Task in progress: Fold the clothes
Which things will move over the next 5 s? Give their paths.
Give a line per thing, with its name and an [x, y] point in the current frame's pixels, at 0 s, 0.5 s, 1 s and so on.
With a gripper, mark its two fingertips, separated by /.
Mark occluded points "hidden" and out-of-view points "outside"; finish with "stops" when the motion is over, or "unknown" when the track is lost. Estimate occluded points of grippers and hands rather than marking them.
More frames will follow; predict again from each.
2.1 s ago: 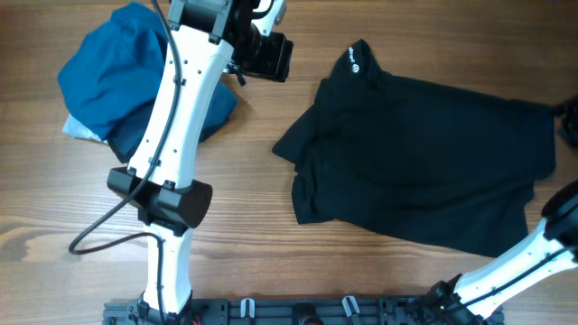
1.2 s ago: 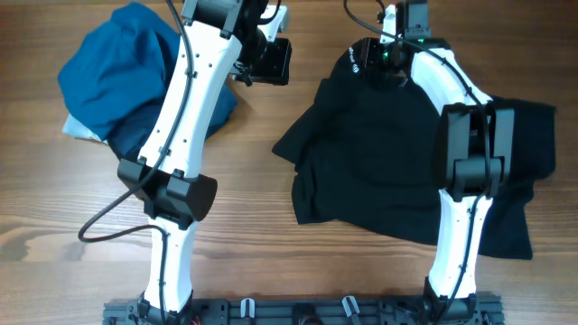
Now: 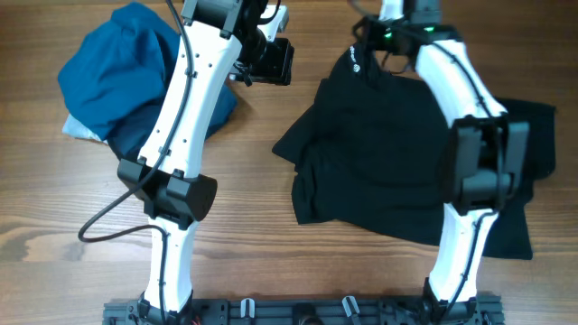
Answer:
robot's left gripper: [261, 75]/[288, 79] [260, 75]/[288, 79] [260, 75]/[288, 79] [259, 75]/[288, 79] [259, 75]/[289, 80] [259, 75]/[289, 79] [259, 75]/[289, 80] [259, 75]/[289, 80] [260, 90]/[294, 95] [296, 142]/[314, 147] [290, 131]/[290, 131]
robot's right gripper: [353, 32]/[364, 33] [357, 65]/[374, 67] [371, 56]/[371, 56] [361, 58]/[381, 60] [371, 60]/[372, 60] [371, 55]/[391, 59] [368, 73]/[376, 75] [382, 45]/[383, 45] [384, 67]/[397, 70] [372, 89]/[386, 93] [377, 107]/[387, 110]

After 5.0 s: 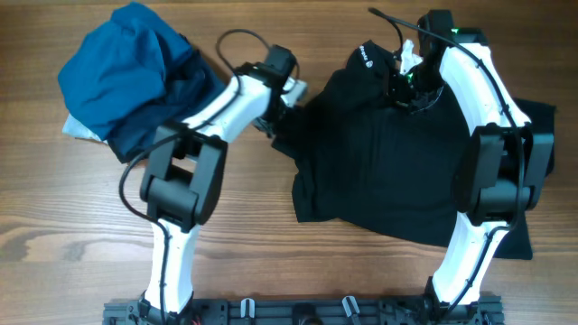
black polo shirt: [418, 154] [418, 154] [418, 154] [418, 154] [418, 154] [418, 154] [418, 154] [418, 154] [416, 154] [406, 151] [400, 149]
robot's left gripper: [290, 131]/[290, 131] [248, 114]/[258, 113] [284, 131]/[313, 138] [302, 131]/[302, 131] [242, 97]/[246, 96] [305, 132]/[336, 141] [304, 127]/[306, 127] [288, 120]/[315, 123] [296, 125]/[296, 125] [254, 91]/[255, 91] [237, 86]/[268, 81]
robot's right gripper: [377, 107]/[387, 110] [381, 129]/[382, 130] [370, 129]/[382, 133] [371, 136]/[383, 140] [378, 117]/[393, 123] [427, 109]/[447, 125] [415, 105]/[435, 119] [415, 105]/[435, 119] [416, 105]/[436, 119] [462, 119]/[486, 138] [489, 137]/[490, 138]

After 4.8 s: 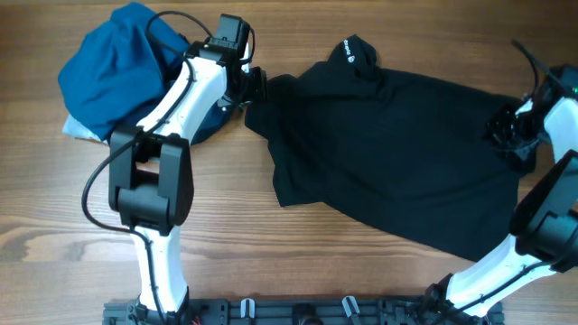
black polo shirt: [400, 149] [400, 149] [400, 149] [400, 149] [399, 146] [388, 139] stops
robot's left gripper: [242, 99]/[266, 95] [234, 85]/[272, 81] [260, 113]/[295, 117] [260, 113]/[295, 119] [261, 106]/[298, 113] [260, 106]/[300, 113] [251, 148]/[292, 153] [283, 202]/[313, 206] [285, 209]/[285, 209] [253, 168]/[253, 168] [254, 164]/[254, 164]
robot's right gripper: [485, 138]/[492, 144] [486, 116]/[486, 117] [496, 65]/[503, 80] [533, 143]/[533, 143] [501, 134]/[501, 135] [474, 87]/[478, 97] [547, 96]/[558, 123] [524, 110]/[537, 135] [501, 137]/[516, 163] [474, 202]/[487, 226] [477, 208]/[477, 208]

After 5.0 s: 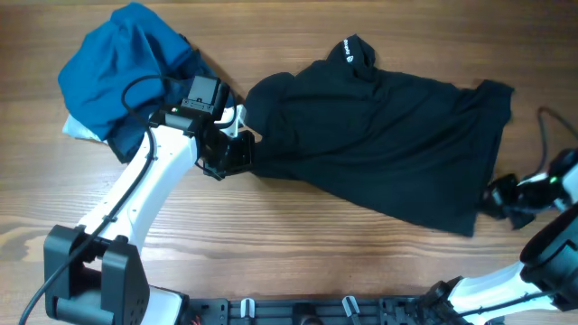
robot's left gripper: [254, 164]/[254, 164] [254, 166]/[254, 166] [254, 163]/[254, 163] [253, 168]/[253, 168] [284, 191]/[285, 191] [279, 191]/[293, 192] [281, 191]/[308, 199] [310, 203]/[310, 204] [272, 179]/[292, 184] [303, 193]/[322, 206] [324, 205]/[339, 224]
robot's right gripper: [477, 208]/[477, 208] [519, 162]/[531, 187] [439, 203]/[447, 216] [480, 174]/[480, 175] [510, 171]/[510, 172] [508, 170]/[508, 171] [504, 159]/[510, 178] stops

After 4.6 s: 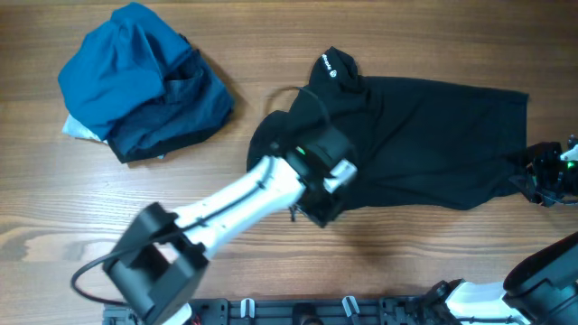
robot's left gripper: [314, 202]/[331, 216] [325, 203]/[340, 222] [311, 188]/[337, 221] [331, 210]/[340, 222] [321, 208]/[333, 224] [327, 193]/[341, 213] [313, 217]/[313, 218] [341, 207]/[341, 207] [339, 208]/[339, 208] [337, 207]/[337, 208] [326, 148]/[326, 148]
robot's right gripper: [505, 157]/[511, 176] [505, 157]/[512, 176] [505, 157]/[511, 177] [506, 156]/[512, 176] [506, 156]/[512, 176] [506, 156]/[513, 176] [506, 156]/[512, 176] [490, 191]/[497, 209] [501, 191]/[501, 191] [549, 159]/[549, 160] [544, 139]/[545, 140]

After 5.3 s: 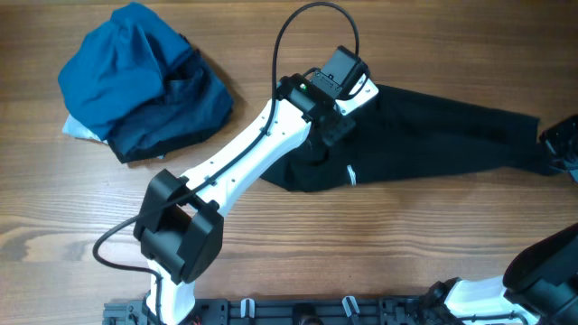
black polo shirt: [396, 138] [399, 139] [401, 140] [404, 147] [406, 151] stops
robot's left gripper: [330, 110]/[339, 123] [293, 154]/[322, 179] [297, 186]/[298, 186] [285, 177]/[286, 177] [285, 176]/[286, 177] [285, 177]/[286, 177] [285, 176]/[286, 177] [285, 176]/[287, 177] [285, 176]/[286, 177] [280, 179]/[293, 186] [324, 129]/[350, 146]
robot's right gripper: [551, 151]/[551, 152] [553, 158]/[553, 158] [559, 166]/[560, 167] [549, 153]/[567, 173] [498, 195]/[511, 212] [526, 166]/[527, 168] [499, 187]/[512, 207] [522, 169]/[522, 170] [520, 161]/[520, 161] [562, 192]/[562, 192] [527, 175]/[535, 190]

